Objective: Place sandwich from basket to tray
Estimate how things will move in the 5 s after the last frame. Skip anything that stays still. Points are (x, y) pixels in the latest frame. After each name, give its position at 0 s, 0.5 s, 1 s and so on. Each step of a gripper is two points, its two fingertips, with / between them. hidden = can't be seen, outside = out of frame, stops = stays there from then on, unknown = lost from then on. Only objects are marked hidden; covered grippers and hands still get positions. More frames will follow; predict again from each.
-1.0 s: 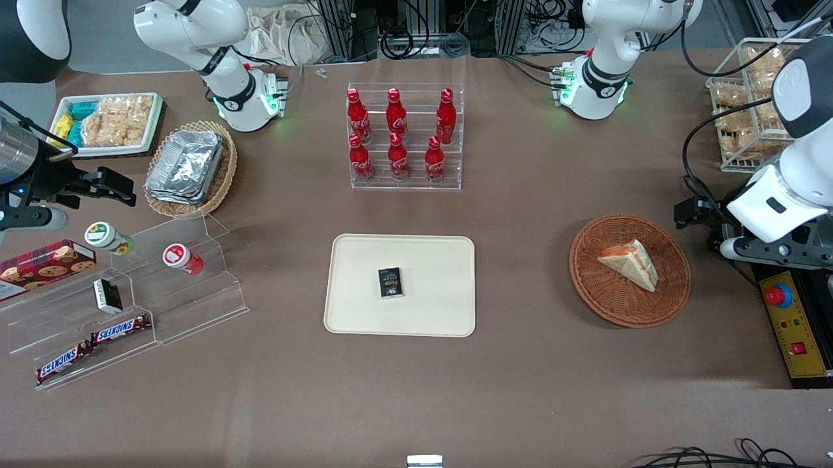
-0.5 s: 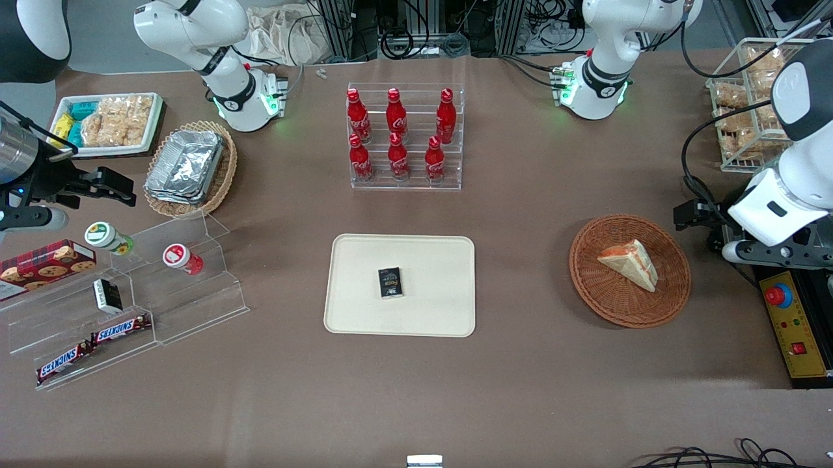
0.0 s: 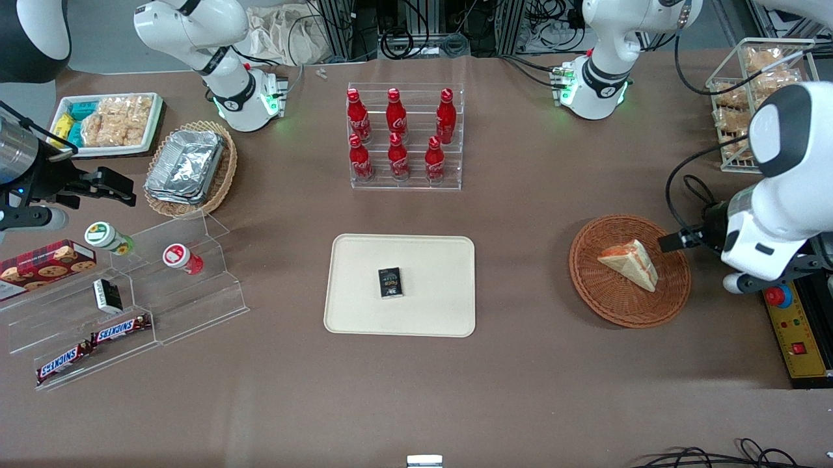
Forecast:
triangular sandwich: (630, 264) (630, 264) (630, 264) (630, 264) (630, 264) (630, 264) (633, 265) (639, 266) (552, 259) hidden hidden
gripper: (665, 252)/(709, 238) (650, 273)/(687, 253) (646, 275)/(674, 252) (636, 270)/(661, 247) (632, 269)/(653, 244) (629, 272)/(640, 256) (638, 274)/(642, 267) (636, 268)/(642, 263) (538, 260)/(547, 258) (473, 272)/(480, 272) (459, 279)/(466, 279)

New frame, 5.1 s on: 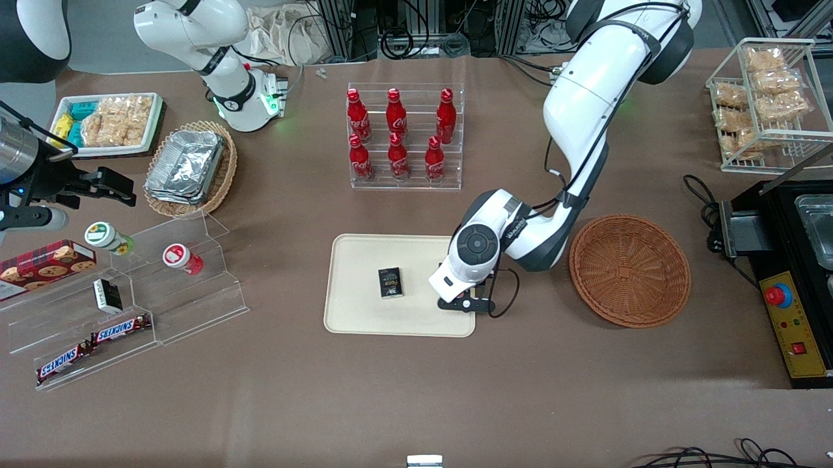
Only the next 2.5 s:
gripper: (460, 280)/(467, 281) (458, 291)/(470, 291) (447, 295)/(482, 294) (503, 296)/(544, 290) (552, 282)/(595, 271) (611, 239)/(658, 235)

